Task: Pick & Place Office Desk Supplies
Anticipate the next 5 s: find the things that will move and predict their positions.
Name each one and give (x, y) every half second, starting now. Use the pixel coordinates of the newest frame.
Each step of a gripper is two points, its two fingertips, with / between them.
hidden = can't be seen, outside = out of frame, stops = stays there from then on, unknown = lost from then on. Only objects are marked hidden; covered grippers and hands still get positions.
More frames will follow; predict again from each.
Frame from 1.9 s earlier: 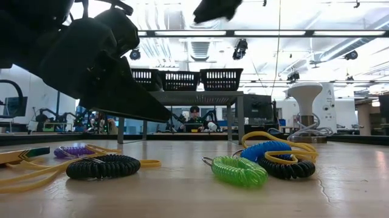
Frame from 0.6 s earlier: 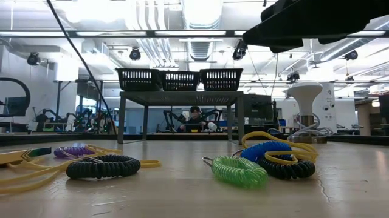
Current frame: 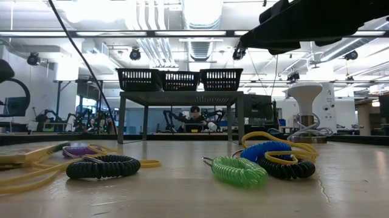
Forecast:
yellow crayon box: (22, 155) (30, 154) (51, 133) (63, 132) (62, 150) (62, 150) (39, 152) (29, 154) stops
purple coil keychain: (82, 151) (88, 151) (102, 151) (111, 151) stops
yellow rubber band: (93, 151) (97, 151) (108, 149) (116, 148) stops
yellow rubber band: (38, 164) (40, 163) (45, 163) (49, 163) stops
robot's left gripper: outside outside (54, 58)/(54, 58) (72, 86)/(72, 86) (63, 85)/(63, 85) (62, 131)/(61, 134) (27, 150)/(27, 151) (3, 98)/(3, 98) (11, 104)/outside (36, 132)/(1, 153) (39, 151)/(3, 172)
robot's right gripper: (254, 38)/(243, 43) (254, 40)/(244, 45) (253, 41)/(244, 45) (253, 41)/(245, 45) (252, 41)/(246, 45) (252, 41)/(246, 45) (254, 48)/(249, 50) (249, 49)/(243, 52) (246, 52)/(241, 56) (244, 57)/(240, 60) (244, 58)/(240, 61)

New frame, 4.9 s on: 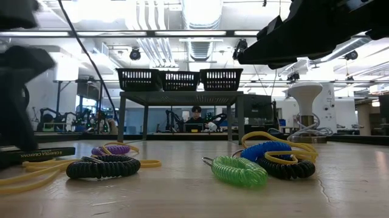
yellow crayon box: (29, 154) (38, 152) (47, 150) (58, 148) (82, 147) (92, 147) (92, 147) (93, 147) (93, 147) (93, 147) (97, 147)
robot's left gripper: (37, 149)/(6, 167) (41, 138)/outside (50, 130)/(27, 149) (25, 118)/(24, 125) (108, 121)/(108, 121) (85, 124)/(85, 124) (84, 125)/(75, 137) (86, 136)/(74, 151) (91, 130)/(81, 140) (82, 136)/(68, 151) (89, 137)/(80, 148)
robot's right gripper: (244, 58)/(240, 61) (245, 61)/(241, 63) (245, 61)/(241, 63) (244, 61)/(240, 64) (243, 61)/(239, 63) (245, 67)/(241, 69) (241, 68)/(238, 70) stops

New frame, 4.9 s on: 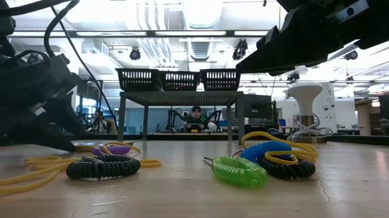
yellow crayon box: (95, 147) (106, 145) (139, 97) (152, 48) (152, 45) (145, 70) hidden hidden hidden hidden hidden
black plastic basket: (179, 81) (179, 81) (179, 81) (179, 81) (179, 81) (179, 81) (179, 81) (179, 81) (179, 81) (183, 81) (187, 81)
black plastic basket: (221, 79) (221, 79) (221, 79) (221, 79) (221, 79) (221, 79) (221, 79) (221, 79) (221, 79) (224, 79) (230, 79)
robot's left gripper: (88, 137)/(77, 150) (92, 139)/(91, 141) (123, 67)/(123, 67) (138, 5)/(138, 5) (143, 25)/(143, 25) (146, 54)/(146, 54) (142, 54)/(142, 54) (145, 46)/(143, 51) (116, 49)/(117, 50) (123, 76)/(123, 76) (121, 64)/(121, 64)

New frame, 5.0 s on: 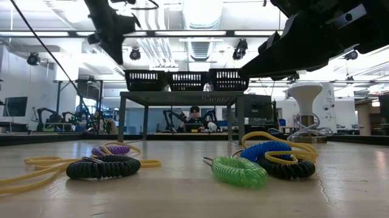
purple coil keychain: (111, 151) (111, 151) (111, 151) (111, 151) (113, 151) (141, 150) (165, 93) (186, 21) hidden hidden hidden
yellow rubber band: (119, 149) (119, 149) (119, 149) (119, 149) (119, 149) (132, 148) (143, 150) (154, 154) stops
robot's left gripper: (121, 64)/(121, 64) (104, 61)/(104, 61) (108, 114)/(108, 114) (94, 141)/(94, 141) (106, 154)/(106, 154) stops
robot's right gripper: (243, 73)/(240, 75) (243, 73)/(240, 75) (208, 61)/(206, 68) (141, 145)/(149, 140) (125, 153)/(125, 141) (144, 151)/(144, 151) (209, 74)/(208, 74) (195, 10)/(195, 10) (222, 51)/(222, 51) (224, 61)/(227, 62) (217, 27)/(218, 32)

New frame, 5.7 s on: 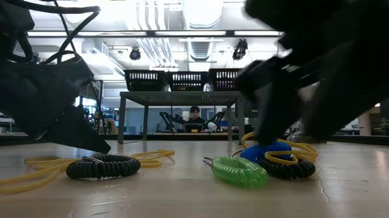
green coil keychain: (238, 171) (230, 173) (220, 120) (217, 40) hidden hidden hidden hidden hidden hidden hidden
black coil keychain: (286, 167) (286, 166) (298, 166) stops
yellow rubber band: (50, 162) (50, 162) (50, 162) (50, 162) (50, 162) (50, 162) (50, 162) (50, 162) (51, 162) (63, 155) (103, 107)
robot's left gripper: (108, 152)/(108, 152) (108, 152)/(108, 152) (108, 152)/(108, 152) (108, 152)/(108, 152) (108, 152)/(108, 152) (108, 152)/(108, 152) (124, 119)/(124, 119) (38, 118)/(37, 118) (40, 154)/(16, 165) (78, 157)/(62, 164) (73, 146)/(72, 147)
robot's right gripper: (309, 135)/(264, 142) (276, 208)/(232, 189) (240, 102)/(237, 101) (207, 27)/(207, 27) (224, 68)/(226, 70) (215, 24)/(216, 32) (253, 9)/(241, 20) (223, 87)/(214, 87) (214, 79)/(207, 80) (213, 80)/(206, 82) (210, 82)/(204, 83)

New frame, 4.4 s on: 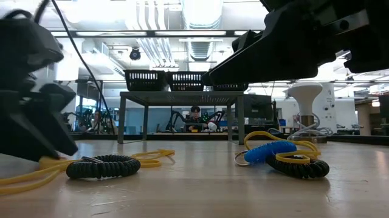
blue coil keychain: (269, 152) (269, 152) (269, 152) (269, 152) (269, 152) (269, 152) (269, 152) (269, 152) (274, 130) (279, 105) (245, 92)
black coil keychain: (298, 166) (298, 166) (298, 166) (298, 166) (298, 166) (298, 166) (298, 166) (298, 166) (291, 165) (284, 165) (280, 164)
yellow rubber band: (57, 162) (98, 114) (139, 66) (177, 21) hidden hidden hidden hidden hidden hidden hidden
yellow rubber band: (284, 147) (284, 147) (284, 147) (284, 147) (284, 147) (284, 147) (284, 147) (284, 147) (286, 138) (288, 128) (268, 120)
robot's left gripper: (77, 154)/(59, 164) (68, 158)/(67, 158) (128, 20)/(128, 20) (182, 17)/(183, 17) (184, 56)/(184, 56) (173, 57)/(179, 55) (166, 50)/(169, 44) (151, 78)/(151, 70) (147, 98)/(148, 93) (145, 102)/(146, 97) (144, 104)/(145, 99)
robot's right gripper: (213, 80)/(206, 82) (211, 81)/(205, 83) (231, 80)/(223, 81) (250, 92)/(242, 92) (257, 93)/(248, 93) (258, 93)/(248, 92) (279, 90)/(263, 94) (298, 92)/(273, 100) (291, 143)/(274, 138) (286, 141)/(280, 140) (265, 93)/(258, 93)

